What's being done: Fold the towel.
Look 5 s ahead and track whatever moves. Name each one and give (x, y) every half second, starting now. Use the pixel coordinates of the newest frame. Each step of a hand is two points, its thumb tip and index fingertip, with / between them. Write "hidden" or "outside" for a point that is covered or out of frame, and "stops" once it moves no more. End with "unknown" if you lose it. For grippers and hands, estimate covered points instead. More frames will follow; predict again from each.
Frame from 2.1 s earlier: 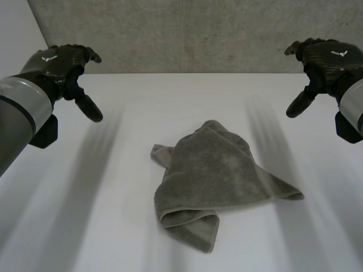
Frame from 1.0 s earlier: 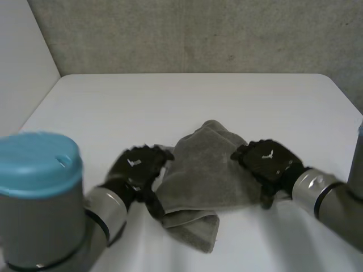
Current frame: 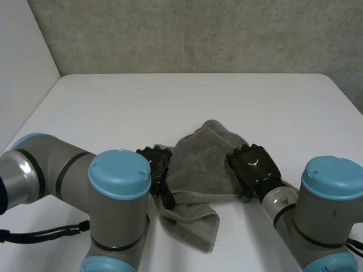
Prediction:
grey towel: (211, 181) (209, 178) (194, 128) (182, 139) (174, 149) (180, 150) (190, 155) (188, 155) (187, 155) stops
left robot hand: (170, 206)/(169, 167) (163, 200)/(164, 182) (151, 92)/(159, 71) (154, 147)/(166, 126) (154, 189)/(168, 169) (136, 182)/(146, 165) (120, 179)/(129, 160) (114, 189)/(124, 170) (109, 197)/(120, 177) (112, 196)/(123, 178) (114, 193)/(122, 174)
right robot hand: (244, 198)/(229, 162) (247, 185)/(232, 158) (235, 78)/(221, 57) (240, 133)/(223, 111) (248, 172)/(230, 152) (270, 152)/(260, 143) (290, 152)/(282, 144) (254, 188)/(243, 167) (224, 215)/(211, 185) (222, 205)/(212, 184) (239, 186)/(231, 171)

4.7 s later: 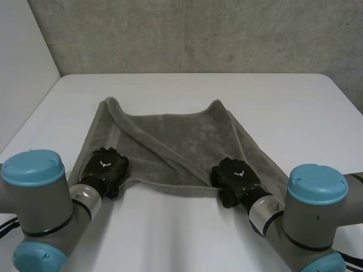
grey towel: (186, 155) (187, 151) (188, 154) (185, 158) (182, 160) (186, 153) (187, 121) (190, 118) (190, 31) (192, 110) (193, 161)
left robot hand: (114, 195)/(124, 177) (113, 191)/(122, 172) (100, 177)/(108, 162) (84, 166)/(92, 154) (75, 163)/(83, 152) (76, 161)/(85, 148) (69, 109)/(78, 92) (69, 75)/(80, 59) (65, 17)/(75, 5) (70, 93)/(80, 80) (84, 138)/(94, 125)
right robot hand: (223, 199)/(215, 184) (250, 177)/(241, 163) (266, 182)/(257, 169) (269, 198)/(259, 184) (274, 204)/(264, 190) (294, 166)/(282, 154) (304, 103)/(291, 90) (282, 79)/(268, 66) (299, 12)/(289, 0) (297, 102)/(285, 89) (290, 157)/(275, 144)

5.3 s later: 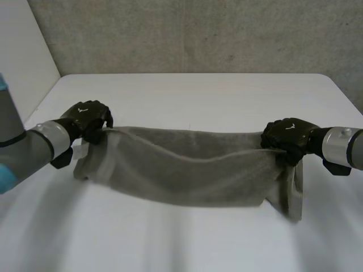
grey towel: (193, 167) (196, 154) (197, 153) (202, 152) (207, 155) (206, 157) (202, 158) (199, 158) (212, 160) (227, 161) (241, 162)
left robot hand: (100, 137)/(110, 126) (113, 121)/(121, 109) (116, 127)/(123, 113) (118, 129)/(128, 98) (117, 135)/(129, 92) (117, 139)/(129, 97) (117, 142)/(128, 99) (116, 145)/(128, 102) (116, 145)/(128, 103) (127, 157)/(140, 114) (140, 171)/(155, 129)
right robot hand: (280, 159)/(265, 146) (275, 139)/(263, 124) (273, 136)/(260, 122) (284, 123)/(265, 92) (296, 122)/(276, 81) (299, 142)/(280, 104) (300, 167)/(281, 133) (300, 193)/(281, 162) (321, 182)/(307, 158) (334, 177)/(319, 149) (344, 176)/(326, 142)

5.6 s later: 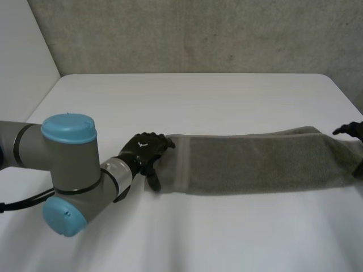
grey towel: (258, 163) (258, 163) (258, 163) (259, 163) (236, 163) (209, 164) (209, 164) (209, 164) (206, 164) (204, 163) (208, 164)
left robot hand: (157, 189)/(174, 147) (160, 194)/(178, 150) (162, 197)/(181, 151) (160, 195)/(179, 150) (137, 180)/(152, 133) (108, 162)/(117, 113) (124, 158)/(136, 107) (182, 169)/(196, 119) (170, 175)/(182, 130) (136, 165)/(144, 121) (146, 167)/(155, 137)
right robot hand: (356, 175)/(335, 133) outside outside outside outside (180, 168)/(156, 148) (188, 178)/(155, 137) (246, 178)/(215, 137) (261, 188)/(238, 157) (263, 189)/(242, 165) (271, 195)/(249, 169)

